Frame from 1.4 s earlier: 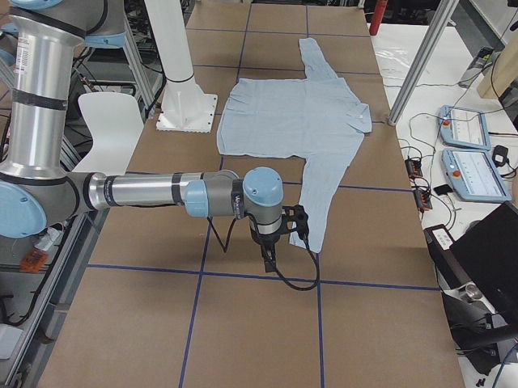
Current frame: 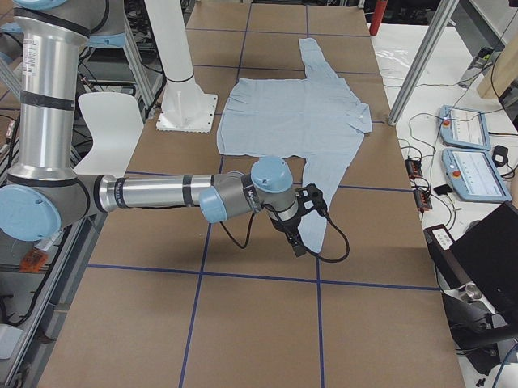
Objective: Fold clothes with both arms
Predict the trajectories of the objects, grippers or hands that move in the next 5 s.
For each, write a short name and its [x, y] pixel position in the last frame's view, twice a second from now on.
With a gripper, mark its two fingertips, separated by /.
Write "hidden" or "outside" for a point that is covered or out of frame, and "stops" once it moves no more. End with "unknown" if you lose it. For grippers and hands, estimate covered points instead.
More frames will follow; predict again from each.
light blue long-sleeved shirt: [298, 127] [298, 127] [298, 127] [298, 127] [298, 127] [298, 127] [298, 125] [298, 123] [296, 118] stops
robot's right gripper: [287, 227]/[298, 252] [299, 229]/[310, 254] [307, 219]/[310, 243] [311, 230]/[311, 251] [311, 236]/[311, 252] [311, 241]/[311, 246] [314, 227]/[314, 227] [332, 170]/[332, 171] [334, 119]/[334, 119] [324, 93]/[324, 93] [315, 83]/[315, 83]

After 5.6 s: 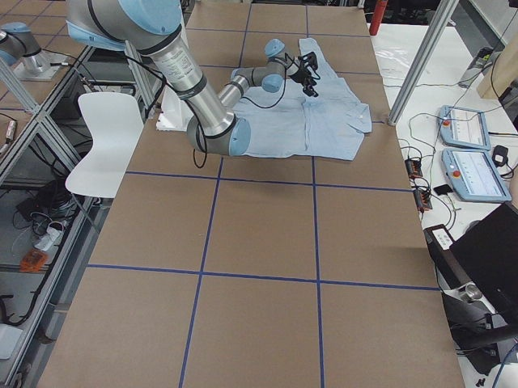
robot's left gripper: outside outside [308, 6]/[303, 12] [306, 24]/[305, 29] [305, 31]/[304, 36] [305, 35]/[305, 39] [304, 38]/[303, 42] [303, 38]/[302, 42] [302, 39]/[301, 43] [301, 41]/[301, 41] [304, 39]/[304, 39]
robot's right gripper: [315, 86]/[317, 96] [330, 95]/[332, 109] [341, 126]/[348, 143] [342, 151]/[349, 171] stops

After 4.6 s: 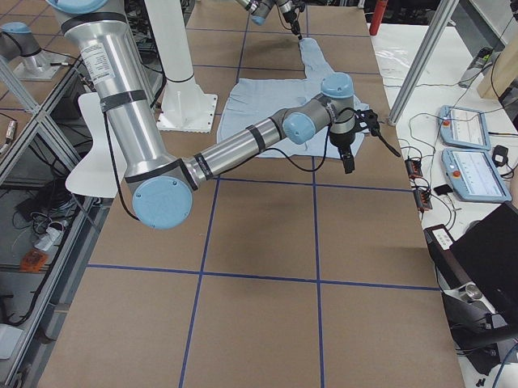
robot's left gripper: [301, 41]/[301, 41] [305, 39]/[305, 39] [314, 48]/[314, 48] [315, 80]/[315, 80] [313, 93]/[313, 93] [306, 107]/[306, 107] [297, 114]/[296, 113] [287, 96]/[281, 99] [275, 76]/[269, 79] [266, 65]/[261, 70] [256, 68]/[252, 76]
robot's right gripper: [341, 153]/[348, 172] [340, 152]/[347, 172] [340, 152]/[347, 172] [340, 152]/[346, 172] [339, 153]/[346, 173] [339, 153]/[346, 173] [339, 152]/[345, 172] [326, 142]/[329, 162] [288, 130]/[287, 148] [259, 128]/[256, 145] [256, 130]/[252, 146]

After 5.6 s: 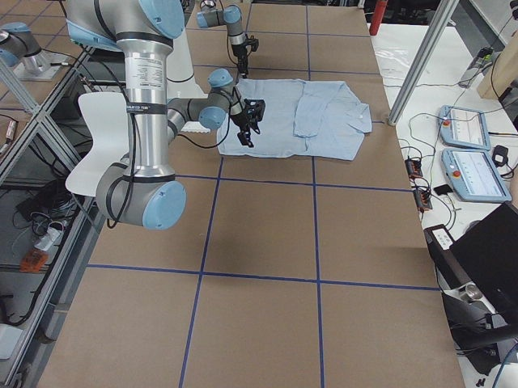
robot's right gripper: [256, 130]/[252, 147] [256, 131]/[252, 147] [256, 131]/[252, 147] [255, 131]/[251, 147] [253, 133]/[249, 149] [245, 134]/[240, 149] [238, 139]/[234, 152] [234, 143]/[230, 153] [228, 150]/[225, 159] stops

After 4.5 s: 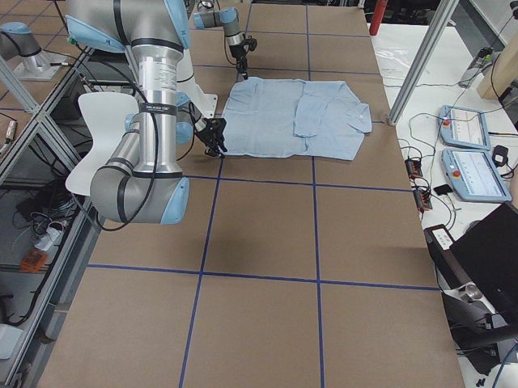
light blue long-sleeved shirt: [292, 119] [292, 119] [293, 119] [293, 119] [286, 116] [279, 113] [272, 111] [285, 114] [288, 115] [290, 117] [292, 118]
robot's left gripper: [247, 80]/[247, 80] [247, 80]/[247, 80] [247, 80]/[247, 80] [247, 80]/[247, 80] [242, 70]/[242, 70] [225, 38]/[225, 38] [238, 42]/[238, 42] [265, 42]/[265, 42] [290, 54]/[290, 54] [308, 73]/[308, 73] [315, 79]/[315, 79]
robot's right gripper: [226, 152]/[224, 158] [225, 152]/[223, 157] [224, 153]/[222, 157] [226, 154]/[226, 154] [224, 140]/[224, 140] [206, 108]/[206, 108] [222, 99]/[222, 99] [254, 92]/[254, 92] [293, 106]/[293, 106] [312, 136]/[312, 136] [313, 148]/[313, 148]

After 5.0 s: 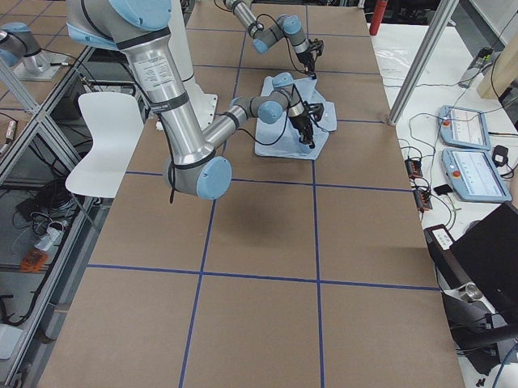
light blue long-sleeved shirt: [292, 118] [292, 118] [292, 118] [292, 118] [292, 118] [293, 115] [296, 108] [298, 100] [303, 94] [312, 90] [320, 86]
robot's left gripper: [315, 79]/[315, 80] [317, 77]/[317, 77] [317, 73]/[315, 78] [300, 66]/[295, 74] [278, 75]/[273, 82] [271, 81]/[267, 87] [268, 85]/[268, 85] [281, 70]/[281, 70] [322, 54]/[322, 54] [354, 61]/[354, 61] [356, 61]/[354, 64]
robot's right gripper: [313, 148]/[313, 148] [314, 147]/[314, 147] [314, 145]/[312, 152] [315, 138]/[312, 151] [315, 137]/[312, 151] [315, 137]/[312, 151] [315, 137]/[312, 151] [314, 137]/[312, 151] [313, 134]/[311, 147] [312, 128]/[309, 142] [312, 116]/[309, 130]

